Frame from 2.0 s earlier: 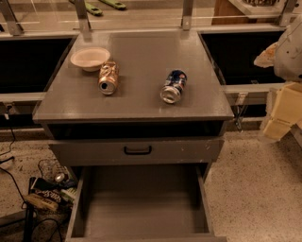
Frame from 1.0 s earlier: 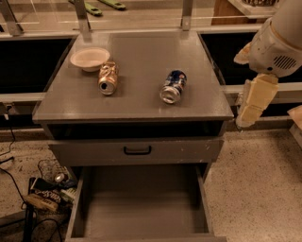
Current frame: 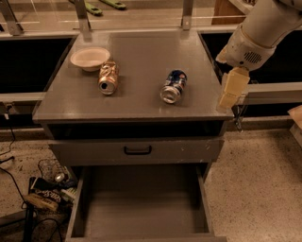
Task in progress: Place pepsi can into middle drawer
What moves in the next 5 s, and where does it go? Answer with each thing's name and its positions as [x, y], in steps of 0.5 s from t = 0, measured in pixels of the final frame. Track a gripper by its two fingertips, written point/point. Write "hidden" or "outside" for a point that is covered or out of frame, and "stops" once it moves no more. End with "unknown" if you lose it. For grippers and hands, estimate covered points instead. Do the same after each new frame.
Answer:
robot gripper with yellow fingers: [221, 110]/[216, 60] [206, 99]/[201, 50] [198, 96]/[193, 48] [193, 95]/[189, 49] [188, 94]/[185, 51] [187, 94]/[184, 52] [182, 94]/[178, 55] [178, 98]/[173, 60] [175, 99]/[171, 62] [175, 100]/[170, 67] [174, 102]/[168, 71]

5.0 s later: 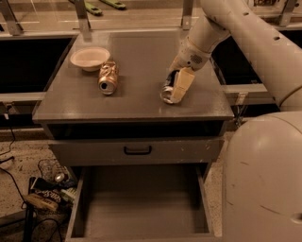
blue pepsi can: [174, 87] [173, 88] [173, 88] [173, 87] [174, 83] [187, 77] [208, 81] [206, 85] [194, 99] [184, 115] [178, 130]
robot gripper with yellow fingers: [174, 102]/[168, 71] [173, 101]/[168, 74] [172, 101]/[168, 75] [172, 100]/[168, 73] [173, 97]/[169, 68] [185, 95]/[182, 56] [208, 105]/[203, 55] [205, 108]/[201, 58] [194, 122]/[189, 73] [185, 138]/[176, 90] [181, 152]/[169, 104]

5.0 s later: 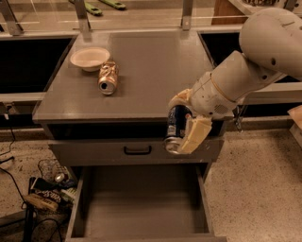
blue pepsi can: [178, 130] [176, 139] [173, 152] [171, 167] [159, 176] [161, 177] [161, 181] [163, 184] [160, 185] [158, 186] [157, 186]
robot gripper with yellow fingers: [181, 152]/[169, 104] [179, 163]/[168, 114] [177, 176]/[165, 127] [176, 191]/[163, 140] [164, 197]/[153, 152] [164, 199]/[155, 153] [161, 203]/[159, 156] [163, 207]/[162, 159] [160, 207]/[159, 161] [158, 207]/[157, 162] [156, 207]/[155, 163]

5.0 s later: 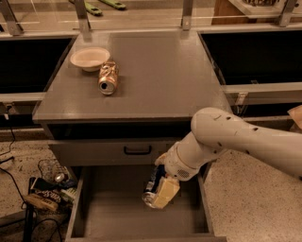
blue pepsi can: [157, 186] [159, 192] [160, 197] [160, 201] [160, 208] [160, 210] [161, 212] [163, 211] [168, 208] stops
robot gripper with yellow fingers: [156, 207]/[155, 163] [158, 211]/[158, 170] [159, 215]/[161, 176] [159, 218]/[162, 180] [158, 225]/[163, 189] [157, 226]/[163, 192] [156, 225]/[164, 195] [157, 223]/[166, 195] [159, 219]/[169, 194] [160, 218]/[170, 194] [158, 220]/[168, 196]

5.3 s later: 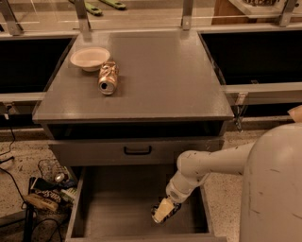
blue pepsi can: [166, 210] [166, 211] [165, 211] [166, 212] [167, 212] [167, 213] [167, 216] [164, 217] stops
robot gripper with yellow fingers: [157, 221]/[167, 197] [157, 221]/[167, 197] [157, 222]/[168, 198] [157, 222]/[168, 198] [158, 223]/[168, 199] [158, 223]/[168, 200] [158, 225]/[169, 202] [156, 227]/[168, 203] [156, 227]/[168, 203] [155, 228]/[167, 202] [155, 229]/[166, 200]

